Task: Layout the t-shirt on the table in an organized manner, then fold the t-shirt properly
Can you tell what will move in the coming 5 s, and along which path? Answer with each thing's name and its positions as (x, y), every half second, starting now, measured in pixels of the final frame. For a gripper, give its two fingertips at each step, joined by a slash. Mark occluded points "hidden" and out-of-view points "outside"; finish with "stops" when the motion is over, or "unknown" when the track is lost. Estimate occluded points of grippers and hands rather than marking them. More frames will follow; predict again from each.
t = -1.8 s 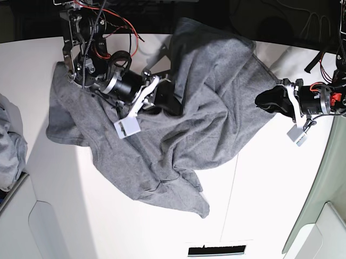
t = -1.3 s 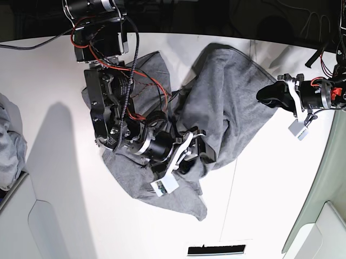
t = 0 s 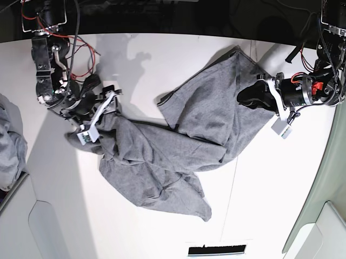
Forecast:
grey t-shirt: (178, 136) (175, 136) (173, 135) (171, 135) (169, 137) (160, 141) stops
robot's left gripper: (241, 103)/(235, 98) (241, 103)/(236, 99) (251, 100)/(245, 96) (257, 100)/(250, 95) (266, 98)/(264, 97) (241, 91)/(240, 91) (238, 88)/(237, 87) (238, 88)/(237, 87) (238, 88)/(237, 87) (238, 87)/(237, 87) (220, 85)/(219, 85)
robot's right gripper: (120, 121)/(102, 125) (150, 133)/(134, 136) (165, 103)/(148, 106) (162, 118)/(146, 118) (173, 133)/(172, 133) (240, 134)/(239, 135) (248, 132)/(231, 145) (182, 149)/(166, 151) (222, 99)/(207, 105) (222, 111)/(207, 116) (232, 104)/(221, 110)

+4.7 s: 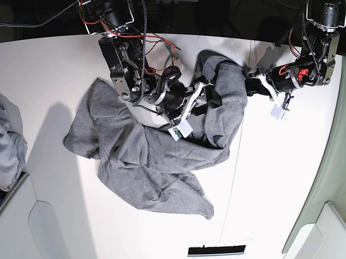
grey t-shirt: (161, 140) (159, 141) (157, 142) (152, 137) (161, 126) (165, 125) (164, 126) (163, 126) (161, 130) (161, 116) (168, 111)
robot's left gripper: (236, 87)/(235, 87) (221, 85)/(220, 84) (240, 95)/(239, 94) (245, 102)/(244, 102) (259, 103)/(258, 103) (274, 107)/(273, 107) (271, 104)/(270, 103) (271, 104)/(270, 103) (285, 111)/(284, 110) (276, 107)/(275, 107) (303, 121)/(296, 118)
robot's right gripper: (222, 111)/(207, 117) (225, 107)/(224, 108) (202, 142)/(200, 143) (160, 86)/(158, 88) (144, 73)/(127, 80) (120, 90)/(111, 92) (186, 108)/(169, 114) (198, 111)/(195, 112) (139, 125)/(138, 125) (89, 83)/(79, 83) (63, 113)/(53, 111)

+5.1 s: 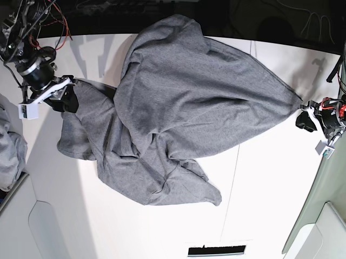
grey t-shirt: (170, 110) (173, 111) (180, 113) (187, 113) (187, 113) (187, 113) (189, 114) (195, 114) (203, 113) (197, 115) (195, 116)
robot's left gripper: (301, 128)/(292, 124) (240, 111)/(232, 105) (259, 111)/(255, 109) (276, 126)/(273, 125) (253, 154)/(247, 150) (245, 138)/(239, 134) (245, 136)/(239, 131) (248, 134)/(242, 129) (250, 139)/(244, 135) (243, 140)/(236, 135) (245, 136)/(239, 131)
robot's right gripper: (74, 116)/(65, 115) (68, 143)/(66, 143) (63, 124)/(63, 124) (48, 90)/(47, 90) (56, 94)/(46, 94) (74, 80)/(64, 82) (82, 89)/(81, 89) (91, 147)/(90, 148) (79, 198)/(79, 199) (50, 176)/(38, 175) (54, 118)/(50, 118)

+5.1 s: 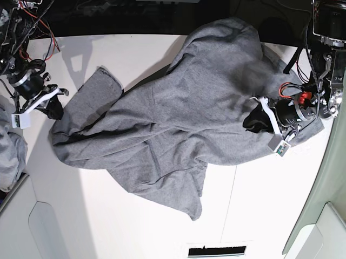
grey t-shirt: (195, 116) (195, 116) (195, 121) (196, 121) (198, 121) (200, 121) (199, 120) (193, 119) (182, 118) (177, 117) (177, 117)
robot's left gripper: (245, 129)/(239, 124) (257, 106)/(256, 105) (273, 133)/(272, 132) (252, 144)/(251, 144) (199, 130)/(198, 130) (166, 117)/(166, 116) (164, 109)/(163, 108) (242, 124)/(241, 124) (276, 108)/(275, 107) (275, 108)/(275, 107) (268, 93)/(267, 93)
robot's right gripper: (59, 122)/(59, 122) (77, 117)/(77, 117) (65, 75)/(65, 75) (69, 137)/(69, 137) (88, 121)/(88, 121) (108, 74)/(108, 74) (99, 147)/(99, 147) (115, 142)/(115, 142) (54, 145)/(54, 145) (62, 146)/(62, 146) (114, 118)/(114, 118)

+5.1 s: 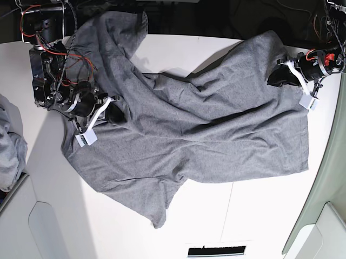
grey t-shirt: (177, 117) (157, 117) (150, 117) (143, 118) (142, 118) (142, 118) (142, 118) (138, 122) (135, 125) stops
robot's left gripper: (267, 85)/(266, 85) (269, 81)/(268, 81) (262, 74)/(258, 72) (279, 63)/(269, 59) (274, 55)/(262, 51) (262, 77)/(259, 76) (205, 52)/(204, 52) (232, 66)/(232, 65) (246, 85)/(245, 84) (260, 92)/(253, 87) (281, 85)/(270, 79)
robot's right gripper: (119, 117)/(119, 117) (68, 135)/(68, 135) (60, 150)/(60, 150) (18, 88)/(15, 87) (14, 60)/(4, 57) (13, 100)/(12, 100) (117, 130)/(117, 130) (125, 138)/(125, 138) (117, 150)/(117, 150) (44, 130)/(35, 130) (21, 62)/(8, 60)

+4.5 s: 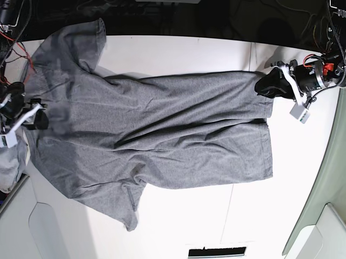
grey t-shirt: (135, 125) (135, 125) (135, 125) (135, 125) (135, 125) (136, 123) (137, 112) (142, 125) (147, 137) stops
robot's left gripper: (260, 92)/(253, 87) (281, 85)/(270, 79) (273, 81)/(261, 76) (281, 91)/(265, 85) (274, 86)/(258, 81) (254, 84)/(252, 84) (267, 74)/(266, 73) (272, 82)/(271, 82) (279, 101)/(278, 101) (262, 103)/(261, 103) (263, 104)/(261, 104)
robot's right gripper: (44, 130)/(35, 130) (21, 62)/(8, 60) (48, 58)/(37, 56) (60, 60)/(49, 58) (61, 63)/(50, 60) (57, 59)/(57, 59) (31, 56)/(31, 55) (23, 80)/(23, 80) (45, 131)/(45, 131) (65, 135)/(55, 135) (45, 94)/(36, 92)

